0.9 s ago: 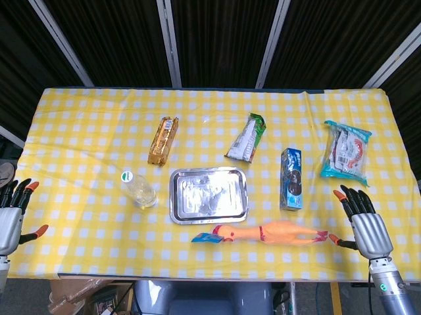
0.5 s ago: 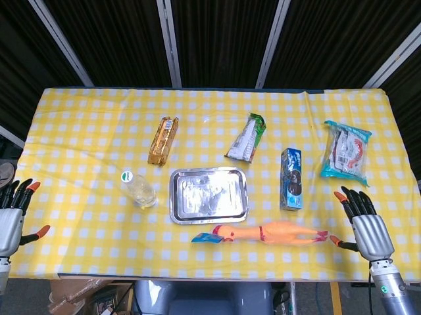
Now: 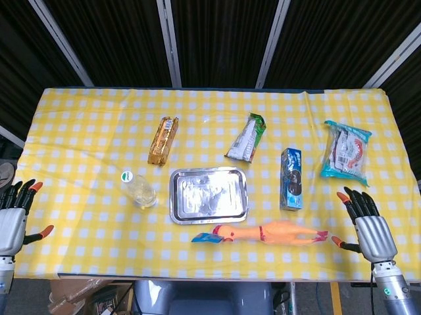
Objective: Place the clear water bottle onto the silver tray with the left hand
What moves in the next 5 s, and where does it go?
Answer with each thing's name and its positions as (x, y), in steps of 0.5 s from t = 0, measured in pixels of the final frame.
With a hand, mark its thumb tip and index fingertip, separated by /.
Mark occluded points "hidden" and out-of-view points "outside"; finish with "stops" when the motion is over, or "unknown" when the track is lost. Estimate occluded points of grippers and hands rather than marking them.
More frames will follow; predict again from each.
clear water bottle: (139, 190) (139, 190) (139, 190) (141, 190) (139, 194) (143, 188) (171, 177) (189, 174) (191, 176) (183, 184) (196, 172)
left robot hand: (53, 226)/(42, 183) (97, 231)/(89, 187) (130, 213)/(123, 176) (151, 208)/(146, 174) (151, 200)/(151, 186) (156, 194)/(157, 180) (183, 185)/(184, 170) (204, 182)/(204, 166) (204, 185)/(205, 171) (195, 192)/(197, 178) (213, 182)/(214, 166)

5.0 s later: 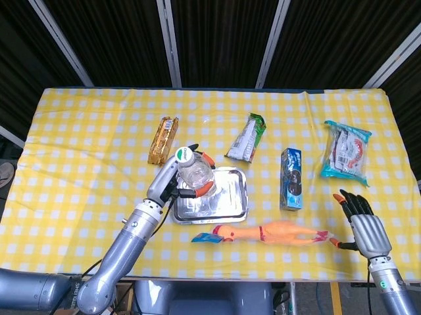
clear water bottle: (196, 172) (181, 179) (198, 186) (192, 185) (164, 182) (146, 178) (163, 186) (187, 180) (199, 182) (202, 185) (202, 186)
left robot hand: (213, 182)/(214, 166) (194, 188)/(193, 172) (211, 195)/(210, 178) (204, 194)/(206, 179) (176, 189)/(178, 175) (160, 185)/(161, 172) (177, 193)/(178, 179) (199, 186)/(197, 172) (212, 189)/(208, 172) (215, 196)/(210, 170) (192, 192)/(184, 157)

